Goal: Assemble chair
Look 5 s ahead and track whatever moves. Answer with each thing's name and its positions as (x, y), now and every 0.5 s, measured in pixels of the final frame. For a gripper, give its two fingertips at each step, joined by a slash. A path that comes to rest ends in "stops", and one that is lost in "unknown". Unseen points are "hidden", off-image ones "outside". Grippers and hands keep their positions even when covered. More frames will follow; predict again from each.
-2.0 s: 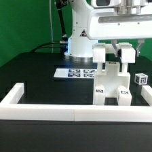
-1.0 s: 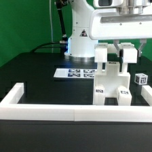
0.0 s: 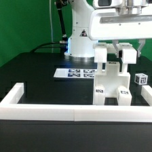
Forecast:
white chair backrest: (114, 51) (113, 51) (114, 53) (112, 56) (110, 60) (108, 64) (107, 65) (106, 65) stops
white chair seat with legs: (112, 85) (112, 84) (113, 84) (111, 84) (109, 83) (107, 83) (106, 83) (106, 83) stops
gripper: (122, 57)/(133, 57) (121, 56)/(132, 56) (122, 59)/(133, 59) (120, 62)/(131, 62) (118, 67)/(129, 67) (115, 72)/(126, 73) (114, 73)/(125, 73) (113, 73)/(124, 73) (106, 73)/(131, 73) (109, 63)/(134, 63) (122, 48)/(146, 47)

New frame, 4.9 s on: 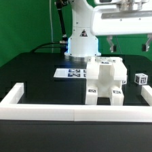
white chair backrest: (105, 66) (105, 66) (105, 66) (105, 66) (105, 66) (105, 66) (105, 67) (104, 68) stops
white chair seat with legs: (105, 84) (105, 84) (105, 84) (105, 84) (105, 84) (105, 82) (105, 80) (104, 77) stops
tagged white cube nut: (122, 79) (122, 79) (122, 79) (122, 79) (122, 79) (122, 79) (122, 79) (125, 81) stops
gripper: (119, 50)/(144, 49) (130, 49)/outside (134, 52)/outside (134, 60)/outside (135, 63)/outside (135, 71)/outside (133, 74)/outside (134, 73)/outside (133, 59)/outside (123, 46)/(146, 45) (123, 47)/(146, 47)

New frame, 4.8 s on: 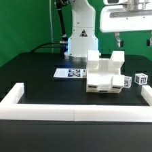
white chair backrest: (104, 68) (104, 68) (105, 67) (106, 66) stops
white chair seat with legs: (104, 76) (104, 77) (104, 79) (105, 82) (105, 84) stops
gripper: (124, 47)/(146, 46) (122, 51)/(145, 50) (120, 57)/(144, 57) (116, 65)/(141, 65) (122, 61)/(148, 61) (139, 53)/outside (134, 62)/outside (134, 67)/outside (137, 71)/outside (136, 74)/outside (133, 77)/outside

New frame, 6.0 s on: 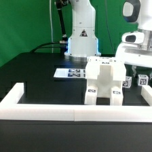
tagged white cube nut: (143, 80) (144, 60) (141, 45) (137, 46) (132, 47) (125, 49) (121, 51) (120, 52) stops
gripper: (138, 78)/(147, 79) (142, 60)/(151, 60) (133, 42)/(143, 42) (132, 43)/(142, 43) (122, 46)/(133, 46) (117, 48)/(127, 48) (112, 50)/(121, 50) stops

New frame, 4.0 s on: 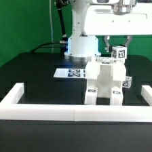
tagged white cube nut: (119, 53) (120, 53) (120, 53) (120, 53) (119, 53) (119, 53) (119, 53) (119, 54) (119, 55) (118, 56) (118, 56)
gripper: (111, 52)/(121, 51) (112, 51)/(121, 51) (112, 51)/(122, 51) (111, 51)/(121, 51) (111, 52)/(121, 51) (110, 52)/(120, 52) (111, 52)/(121, 52) (111, 53)/(120, 53) (110, 54)/(120, 54) (107, 55)/(123, 55) (104, 55)/(126, 55)

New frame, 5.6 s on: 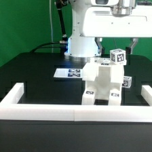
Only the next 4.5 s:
gripper: (104, 53)/(126, 53) (106, 52)/(128, 51) (105, 51)/(128, 52) (102, 52)/(125, 53) (107, 54)/(130, 55) (109, 54)/(132, 55) (106, 54)/(130, 55) (113, 54)/(123, 55) stops

